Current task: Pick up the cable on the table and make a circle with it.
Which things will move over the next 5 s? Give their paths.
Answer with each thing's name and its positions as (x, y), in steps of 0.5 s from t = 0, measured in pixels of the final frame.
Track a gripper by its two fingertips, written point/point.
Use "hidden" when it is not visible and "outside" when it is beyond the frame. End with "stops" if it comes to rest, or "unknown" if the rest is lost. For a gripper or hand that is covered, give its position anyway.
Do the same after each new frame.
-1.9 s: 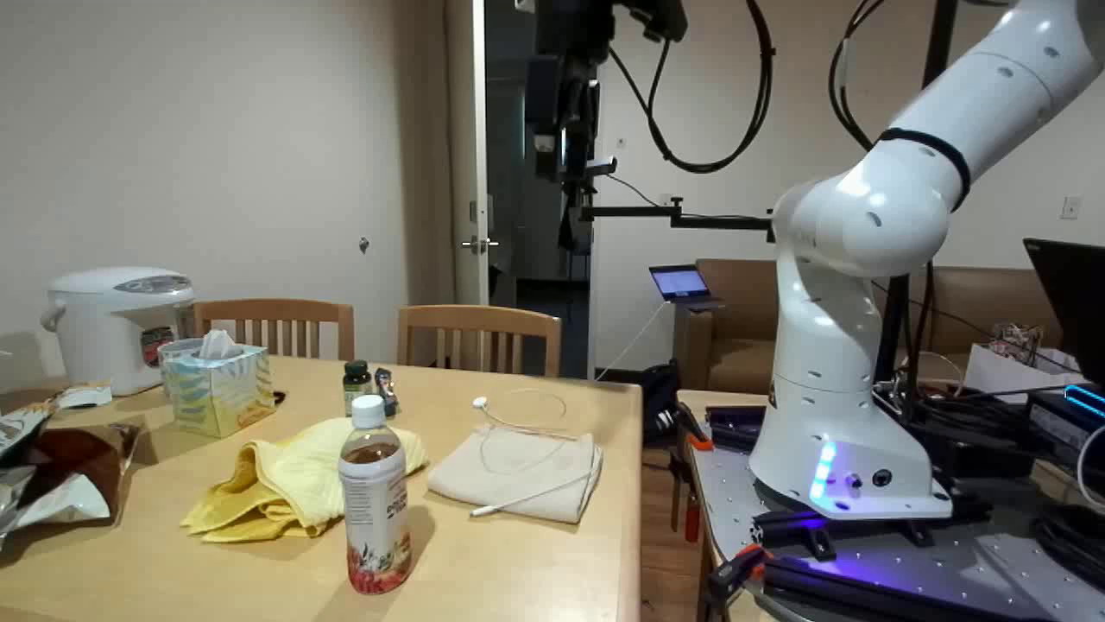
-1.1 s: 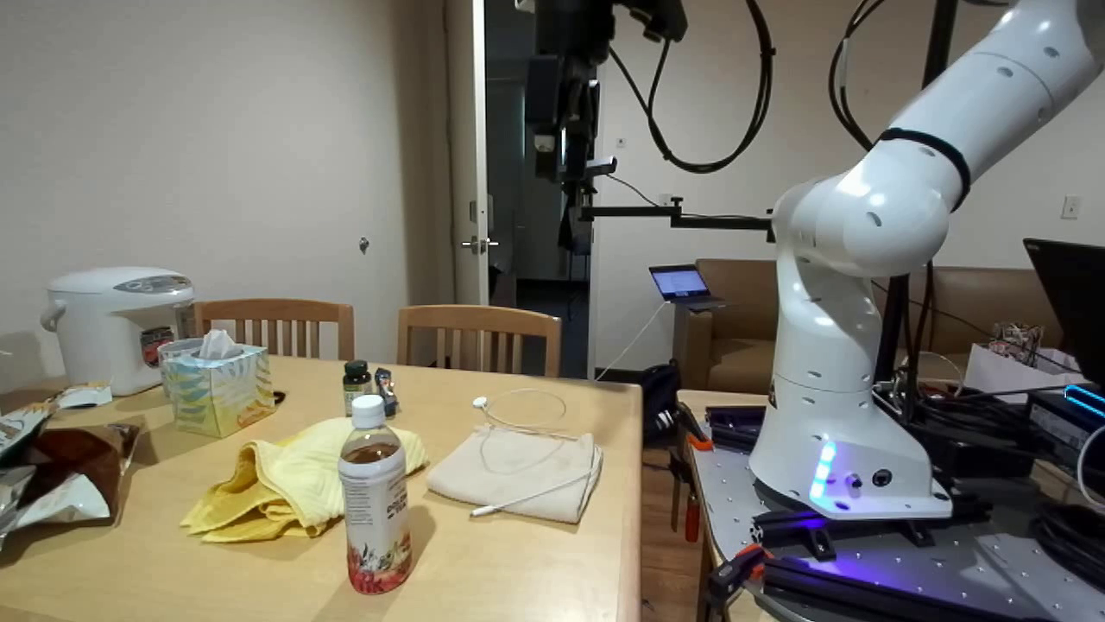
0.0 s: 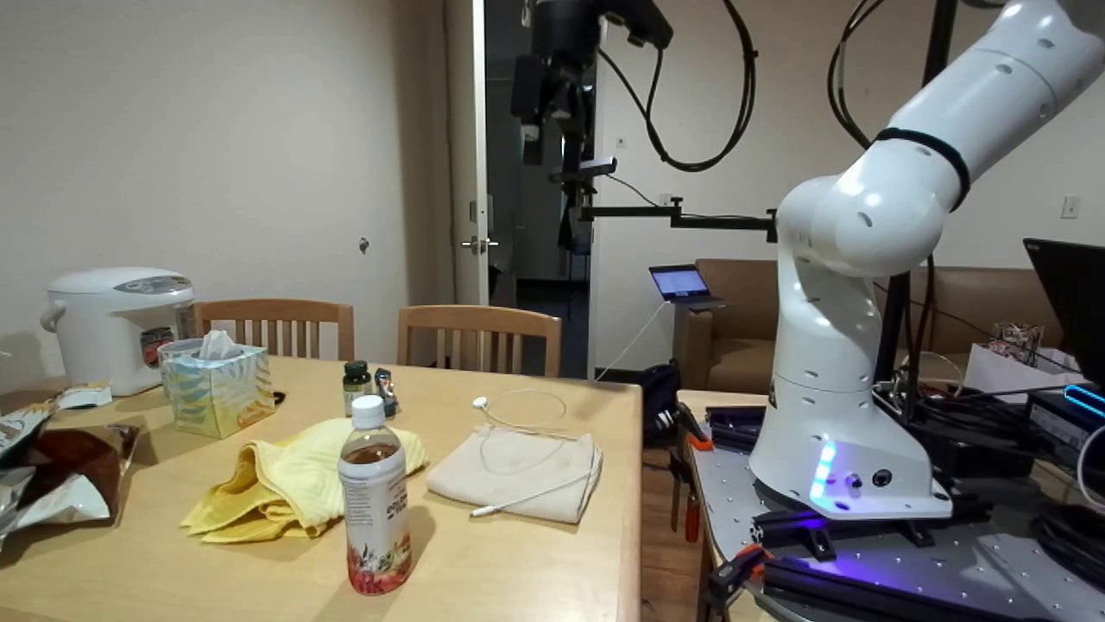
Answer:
gripper: (570, 174)/(534, 167) (552, 212)/(515, 213) (529, 253)/(503, 261) (515, 279)/(495, 288) (506, 276)/(491, 290) (495, 313)/(481, 325) (510, 346)/(490, 354) (519, 368)/(501, 379) (535, 384)/(518, 398) (541, 379)/(523, 399) (528, 378)/(510, 397)

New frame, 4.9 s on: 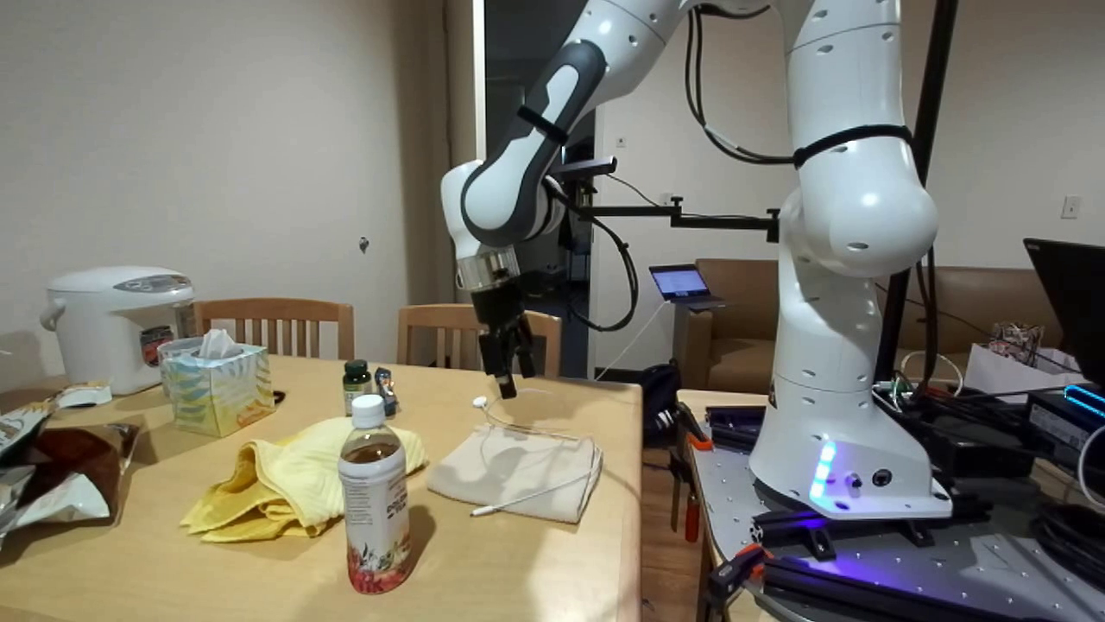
white cable: (532, 453) (532, 453) (532, 453) (532, 453) (533, 452) (534, 449) (537, 445) (540, 451) (540, 464) (540, 476) (540, 486)
gripper: (530, 378)/(511, 397) (520, 379)/(501, 399) (536, 393)/(518, 412) (537, 402)/(528, 411) (531, 407)/(530, 408) (523, 395)/(523, 396) (539, 373)/(538, 373) (542, 388)/(542, 389) (545, 429)/(545, 430) (552, 458)/(551, 459) (535, 478)/(534, 478)

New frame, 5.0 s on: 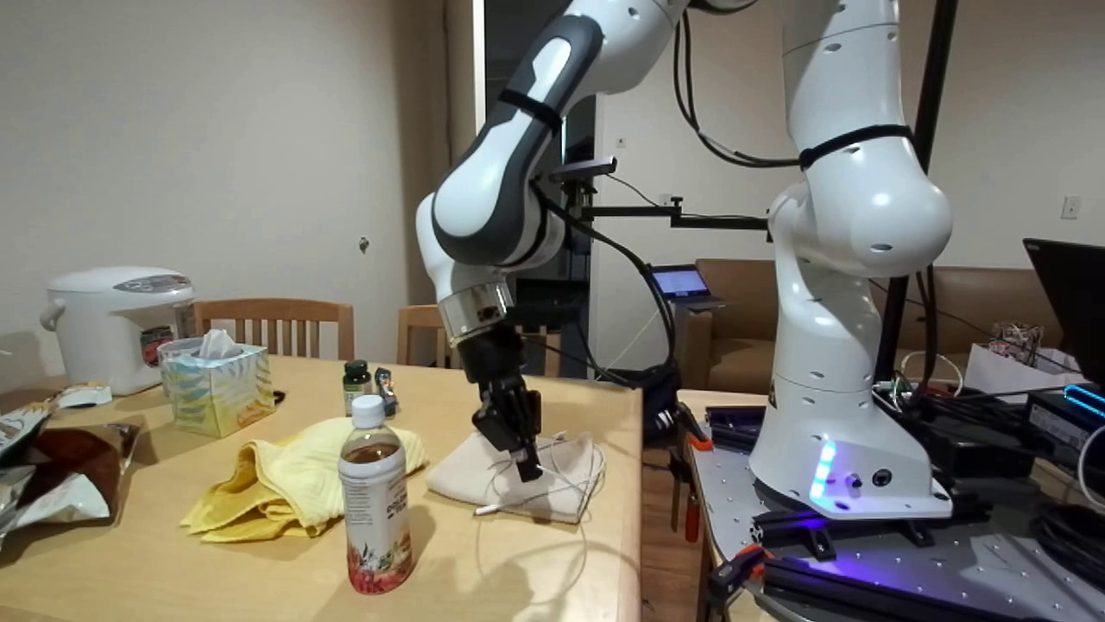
gripper: (535, 478)/(534, 478) (509, 511)/(498, 516) (509, 517)/(473, 531) (521, 513)/(475, 532) (503, 497)/(442, 495) (514, 466)/(447, 455) (508, 487)/(437, 463) (566, 495)/(499, 472) (623, 522)/(562, 499) (611, 516)/(549, 491) (585, 490)/(523, 463)

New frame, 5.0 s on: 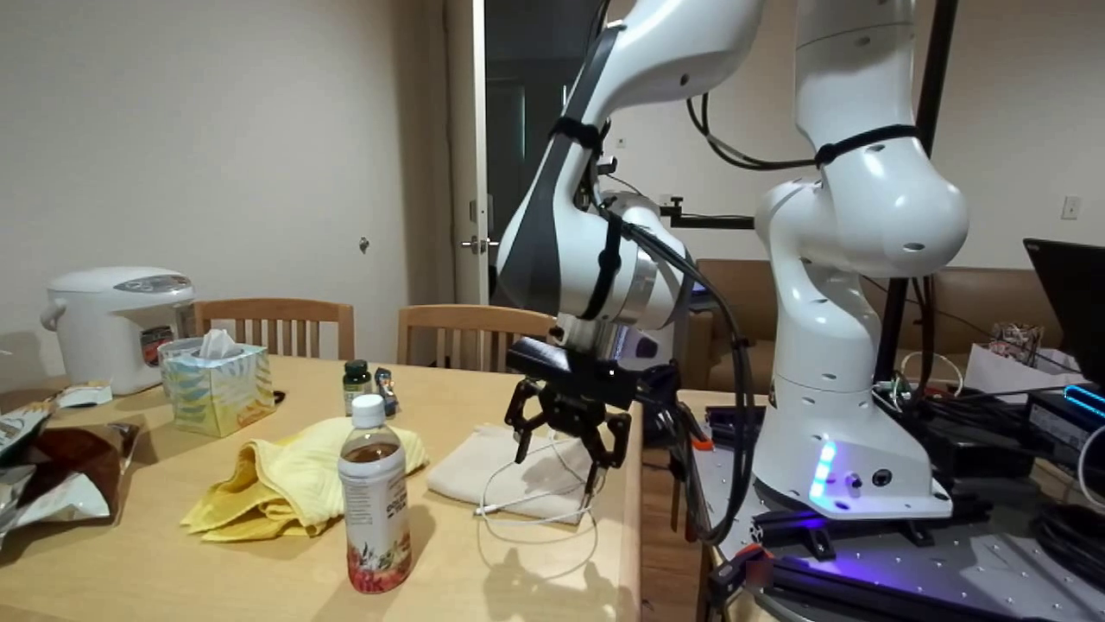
white cable: (540, 489) (546, 490) (552, 492) (552, 492) (551, 490) (552, 488) (558, 487) (573, 488) (588, 487) stops
gripper: (585, 490)/(523, 463) (608, 500)/(547, 477) (629, 505)/(581, 492) (616, 492)/(598, 487) (610, 486)/(608, 486) (603, 476)/(601, 476) (608, 470)/(607, 471) (625, 472)/(624, 472) (649, 473)/(649, 474) (651, 460)/(649, 473) (642, 448)/(639, 480)

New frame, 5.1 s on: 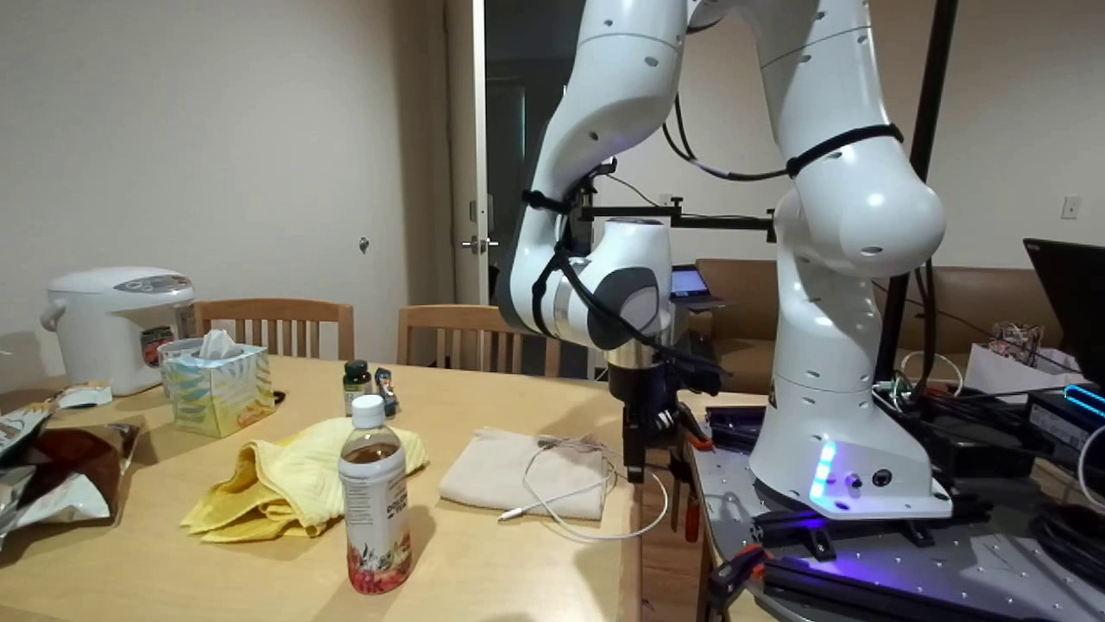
gripper: (636, 444)/(634, 480) (624, 440)/(622, 478) (618, 435)/(619, 473) (594, 425)/(597, 462) (564, 417)/(565, 452) (557, 429)/(558, 464) (589, 428)/(588, 462) (589, 429)/(588, 463) (582, 439)/(582, 466) (582, 449)/(582, 461) (584, 437)/(582, 462)

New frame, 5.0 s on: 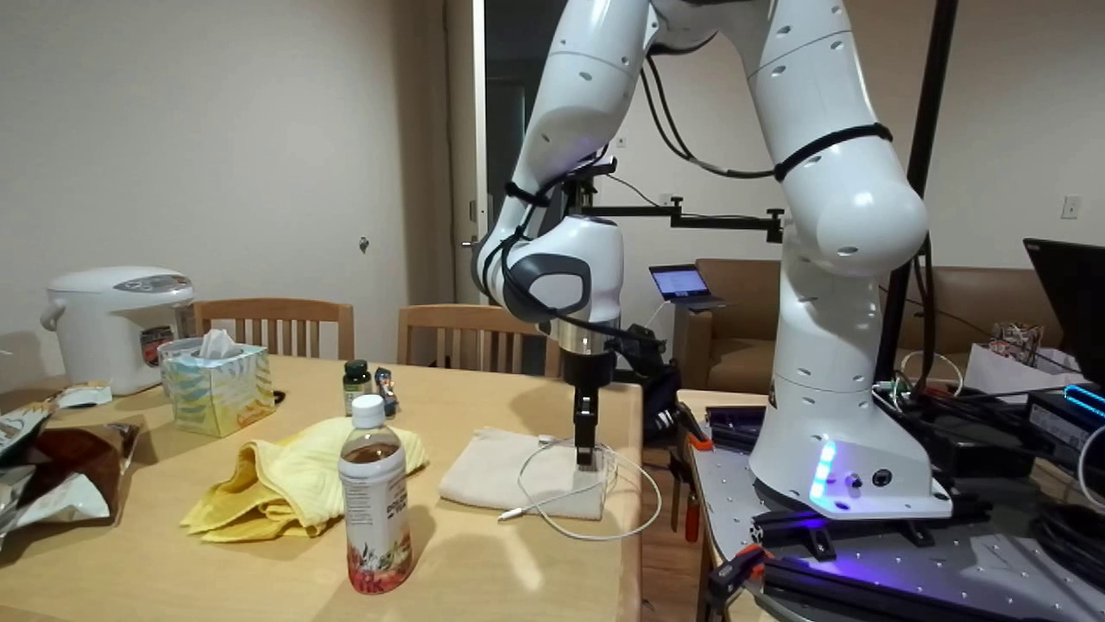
gripper: (584, 437)/(582, 462) (583, 429)/(581, 461) (575, 435)/(573, 457) (576, 434)/(573, 452) (570, 431)/(566, 449) (567, 441)/(566, 444) (580, 444)/(577, 454) (582, 442)/(578, 458) (580, 451)/(580, 452) (585, 444)/(585, 445) (592, 446)/(592, 447)

